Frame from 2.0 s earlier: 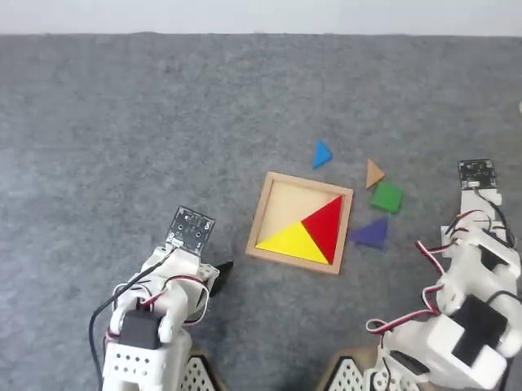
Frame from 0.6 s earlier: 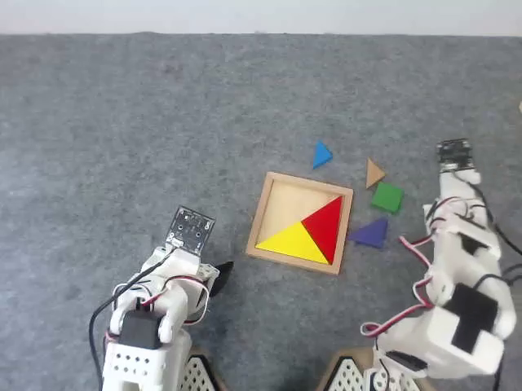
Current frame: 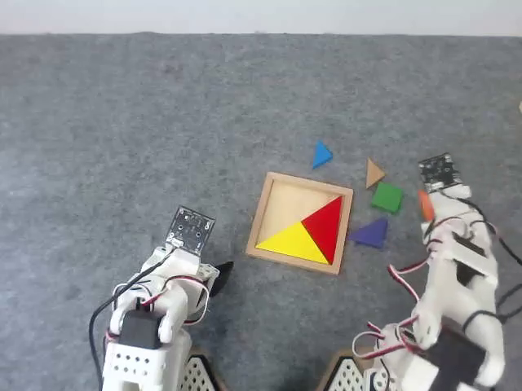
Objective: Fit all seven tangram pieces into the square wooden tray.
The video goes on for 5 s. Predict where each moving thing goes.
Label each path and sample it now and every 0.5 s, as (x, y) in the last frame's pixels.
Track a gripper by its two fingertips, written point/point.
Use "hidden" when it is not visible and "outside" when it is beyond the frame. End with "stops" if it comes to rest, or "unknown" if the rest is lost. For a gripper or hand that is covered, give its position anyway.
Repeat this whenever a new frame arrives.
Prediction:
orange parallelogram: (429, 209) (433, 208) (433, 205) (459, 212) (475, 220) (473, 222) (471, 223) hidden hidden hidden hidden
right gripper: (434, 223)/(455, 215) (438, 218)/(460, 215) (435, 216)/(455, 207) (457, 222)/(478, 217) (466, 234)/(488, 230) (455, 244)/(477, 237) (457, 231)/(480, 228) (462, 226)/(486, 221) (463, 228)/(485, 218) (468, 227)/(489, 219) (469, 229)/(490, 221)

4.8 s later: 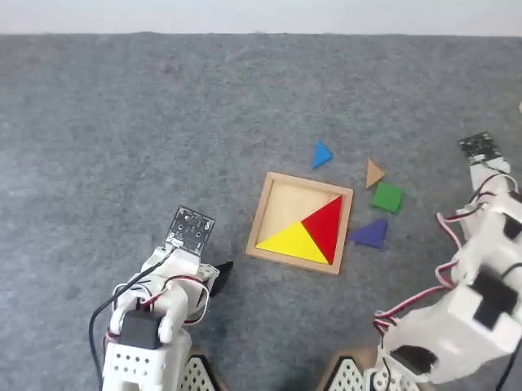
orange parallelogram: hidden hidden hidden hidden hidden hidden hidden hidden hidden (332, 201) (312, 195)
right gripper: (471, 226)/(492, 219) (467, 234)/(488, 223) (455, 243)/(477, 232) (451, 237)/(476, 229) (450, 229)/(477, 225) (456, 230)/(479, 227) (457, 230)/(477, 226) (454, 227)/(471, 222) (422, 213)/(439, 209) (324, 202)/(340, 194) (304, 191)/(321, 194)

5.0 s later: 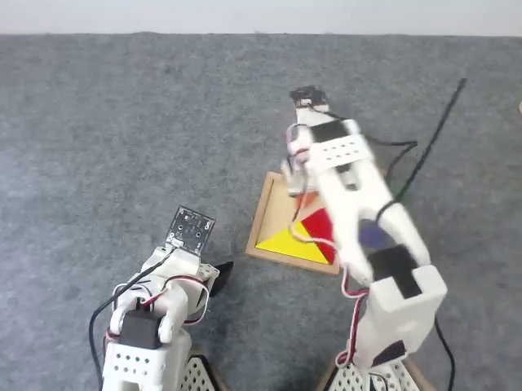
orange parallelogram: (312, 195) (311, 198) (310, 201) (312, 206) (322, 215) stops
square wooden tray: (301, 222) (301, 222) (301, 222) (303, 226) (311, 233) stops
large yellow triangle: (294, 244) (294, 244) (294, 244) (295, 247) (299, 253) stops
large red triangle: (325, 227) (325, 227) (325, 227) (327, 233) (333, 246) stops
left gripper: (233, 262)/(197, 249) (233, 262)/(197, 249) (233, 262)/(197, 249) (233, 262)/(197, 249) (233, 262)/(197, 249) (233, 262)/(197, 249) (234, 263)/(198, 249) (226, 244)/(183, 225) (251, 210)/(208, 191) (283, 206)/(249, 190) (296, 216)/(267, 199)
right gripper: (304, 191)/(321, 194) (305, 192)/(319, 201) (306, 193)/(316, 207) (308, 195)/(317, 213) (309, 195)/(329, 212) (324, 175)/(352, 187) (367, 209)/(397, 215) (400, 247)/(428, 251) (410, 255)/(437, 260) stops

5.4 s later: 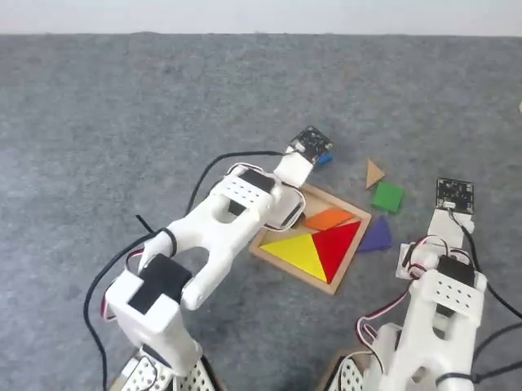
orange parallelogram: (328, 218) (330, 220) (330, 219) (329, 218) (329, 218) (320, 213) (312, 209) (305, 206) (305, 204) (302, 193) (300, 191)
square wooden tray: (312, 234) (314, 235) (314, 235) (314, 235) (314, 235) (313, 233) (312, 231) (311, 230) (310, 228) (309, 222) (309, 222)
large yellow triangle: (299, 254) (301, 255) (301, 255) (301, 255) (301, 255) (300, 253) (300, 251) (299, 249) (299, 248) (299, 242) (298, 242)
large red triangle: (334, 247) (335, 248) (335, 248) (335, 248) (335, 248) (334, 244) (333, 240) (332, 237) (332, 236) (330, 230) (330, 229)
left gripper: (303, 220)/(276, 202) (304, 201)/(277, 186) (311, 209)/(285, 192) (318, 218)/(293, 198) (325, 226)/(301, 204) (319, 221)/(297, 201) (314, 216)/(293, 197) (310, 212)/(291, 194) (314, 207)/(296, 189) (309, 184)/(295, 172) (294, 176)/(281, 166)

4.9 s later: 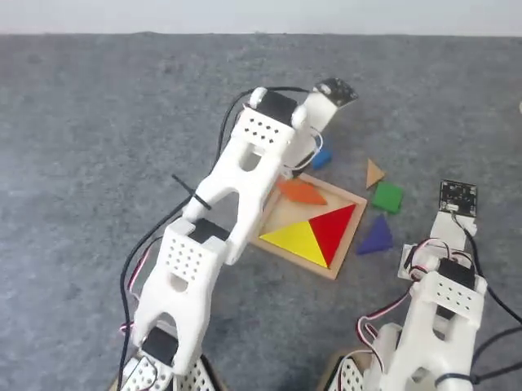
orange parallelogram: (300, 191) (301, 188) (299, 187) (296, 187) (296, 187) (296, 187) hidden hidden (310, 206) stops
square wooden tray: (309, 222) (307, 220) (303, 217) (299, 215) (299, 215) (299, 215) (299, 215) (297, 217) (291, 227) stops
large yellow triangle: (299, 242) (297, 240) (294, 237) (290, 235) (290, 235) (290, 235) (290, 235) (288, 237) (279, 245) stops
large red triangle: (330, 230) (329, 228) (325, 224) (321, 221) (321, 221) (321, 221) (321, 221) (319, 224) (312, 238) stops
left gripper: (295, 173)/(282, 165) (291, 184)/(278, 173) (283, 161)/(263, 151) (266, 142)/(239, 135) (218, 176)/(187, 171) (186, 198)/(154, 195) (188, 200)/(157, 197) stops
right gripper: (414, 257)/(441, 264) (414, 257)/(441, 264) (413, 257)/(440, 263) (404, 250)/(430, 254) (362, 222)/(384, 217) (320, 203)/(340, 192) (288, 199)/(307, 187) (284, 194)/(304, 183) (287, 198)/(307, 188) (288, 201)/(307, 190) (289, 203)/(308, 192)

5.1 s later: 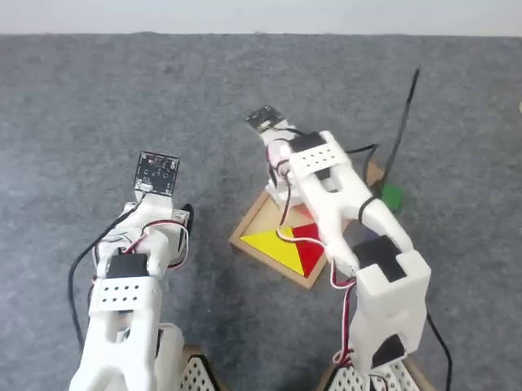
orange parallelogram: (311, 209) (309, 213) hidden hidden hidden hidden (302, 220) (314, 224) (313, 226) (314, 226) (319, 228)
square wooden tray: (291, 228) (291, 228) (291, 229) (291, 230) (291, 231) (290, 231) (292, 235) (297, 240) stops
large red triangle: (312, 241) (312, 241) (312, 242) (312, 242) (312, 243) (312, 243) (313, 248) (315, 257) stops
right gripper: (289, 204)/(308, 192) (286, 209)/(306, 197) (278, 219)/(297, 206) (271, 229)/(289, 214) (266, 232)/(283, 217) (264, 228)/(282, 214) (275, 218)/(293, 205) (308, 207)/(327, 194) (324, 215)/(341, 200) (305, 238)/(317, 218) (308, 235)/(320, 216)

